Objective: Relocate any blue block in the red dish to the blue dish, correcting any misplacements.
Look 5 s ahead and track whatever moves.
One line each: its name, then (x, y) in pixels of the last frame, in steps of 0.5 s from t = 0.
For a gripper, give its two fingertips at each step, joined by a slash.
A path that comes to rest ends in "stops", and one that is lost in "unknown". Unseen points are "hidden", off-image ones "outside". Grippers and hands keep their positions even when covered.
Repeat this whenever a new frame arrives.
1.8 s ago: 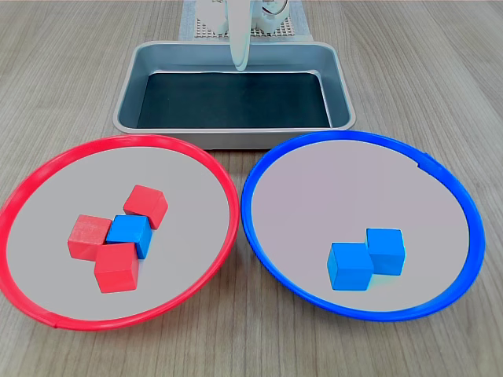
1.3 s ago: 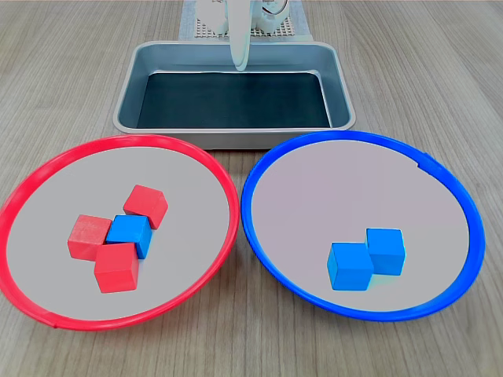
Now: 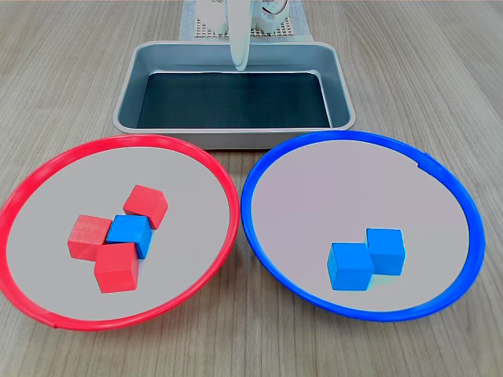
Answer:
white robot gripper: (240, 69)/(238, 64) (240, 69)/(238, 64) (240, 69)/(238, 64) (241, 64)/(239, 58) (240, 49)/(242, 39) (218, 81)/(227, 72) (144, 147)/(163, 146) (124, 169)/(165, 172) (112, 196)/(165, 208) (109, 209)/(162, 226) (110, 216)/(166, 238)

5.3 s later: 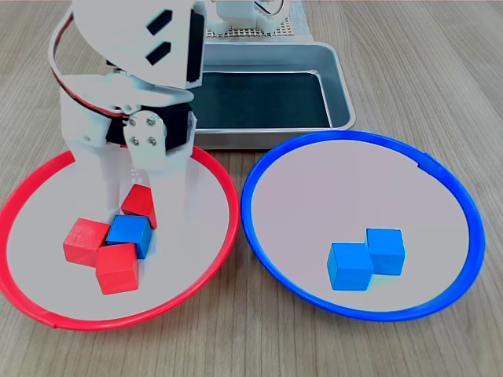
blue block: (129, 236) (127, 230) (166, 201) (211, 154) (316, 161) (346, 191) (341, 235) stops
red block: (143, 206) (145, 204) (162, 203) (144, 222) stops
white robot gripper: (107, 225)/(167, 250) (109, 223)/(149, 248) (150, 192)/(189, 221) (195, 148)/(233, 174) (298, 154)/(338, 178) (325, 175)/(366, 204) (307, 194)/(356, 223) (310, 147)/(341, 155) outside (244, 41)/(239, 32) (241, 55)/(238, 48)

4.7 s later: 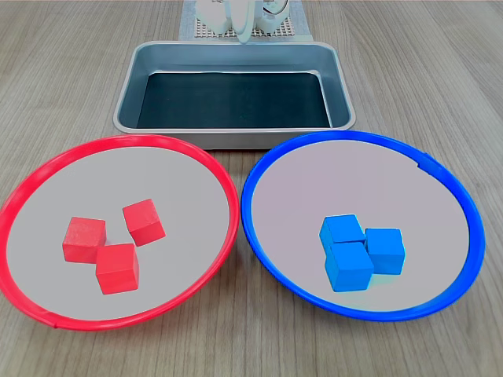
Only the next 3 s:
white robot gripper: (244, 41)/(239, 32) (240, 65)/(237, 59) (237, 71)/(233, 65) stops

